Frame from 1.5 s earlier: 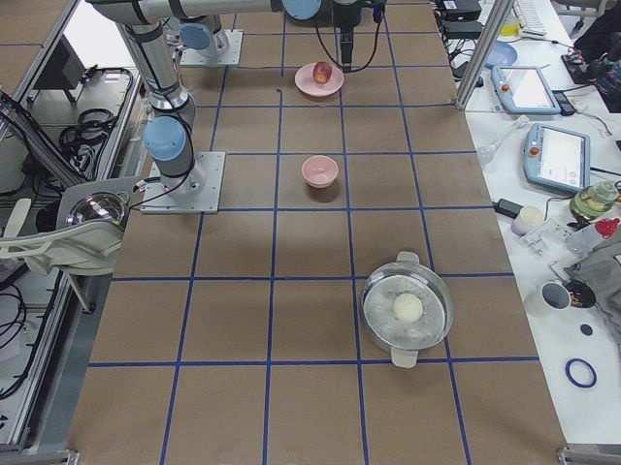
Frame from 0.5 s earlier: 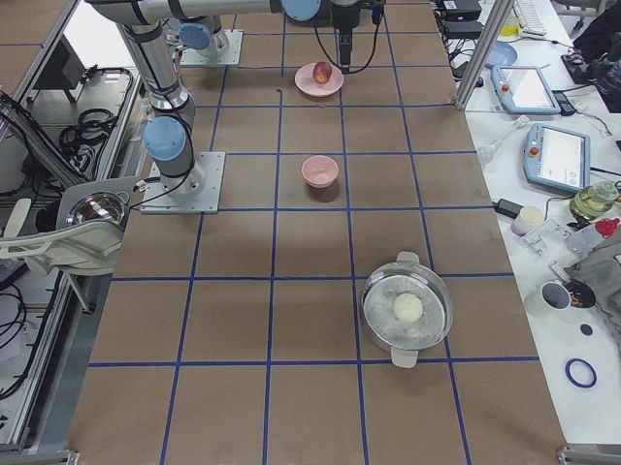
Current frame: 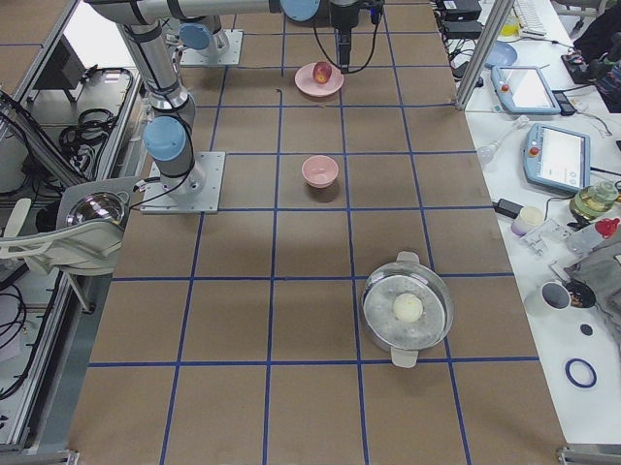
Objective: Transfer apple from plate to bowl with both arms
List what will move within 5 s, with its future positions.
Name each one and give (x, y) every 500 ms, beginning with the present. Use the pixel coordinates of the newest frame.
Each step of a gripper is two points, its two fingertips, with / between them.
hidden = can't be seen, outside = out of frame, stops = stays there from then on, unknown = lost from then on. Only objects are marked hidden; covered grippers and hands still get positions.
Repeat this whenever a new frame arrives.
small pink bowl: (319, 171) (319, 171) (319, 171) (319, 171) (319, 171) (319, 171) (319, 171) (319, 171) (319, 171) (319, 171) (323, 159)
left gripper: outside outside outside outside outside outside (330, 62)/(330, 50) (325, 74)/(325, 61) (324, 77)/(324, 65) (323, 79)/(323, 67) (324, 73)/(324, 62)
right gripper: (344, 74)/(344, 66) (345, 74)/(345, 66) (345, 74)/(345, 66) (345, 74)/(345, 66) (345, 74)/(345, 67) (345, 78)/(345, 70) (344, 82)/(344, 74) (339, 129)/(339, 120) (333, 156)/(333, 148) (327, 180)/(327, 172) (328, 175)/(328, 168)

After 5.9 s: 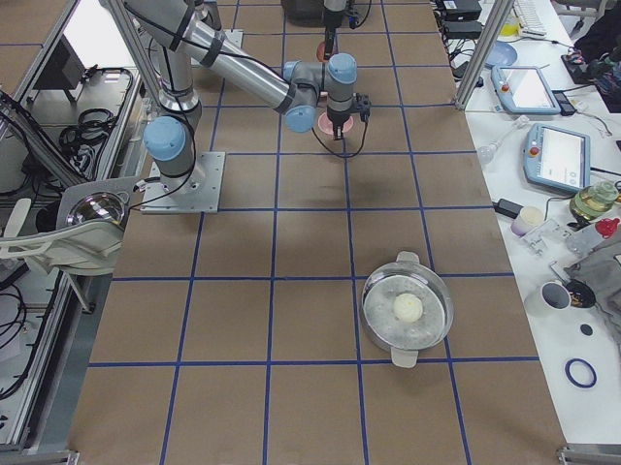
red apple: (325, 51) (322, 38) (324, 51) (326, 67) (328, 83) (333, 98) (333, 110) (329, 121) stops
left gripper: (327, 56)/(327, 46) (323, 44)/(324, 34) (325, 57)/(326, 47) (328, 73)/(328, 62) (331, 88)/(330, 78) (336, 103)/(334, 92) (339, 112)/(336, 101) (339, 117)/(335, 104) outside outside outside
right gripper: (338, 139)/(338, 134) (331, 137)/(331, 131) (336, 120)/(336, 113) (342, 101)/(342, 94) (349, 82)/(349, 74) stops

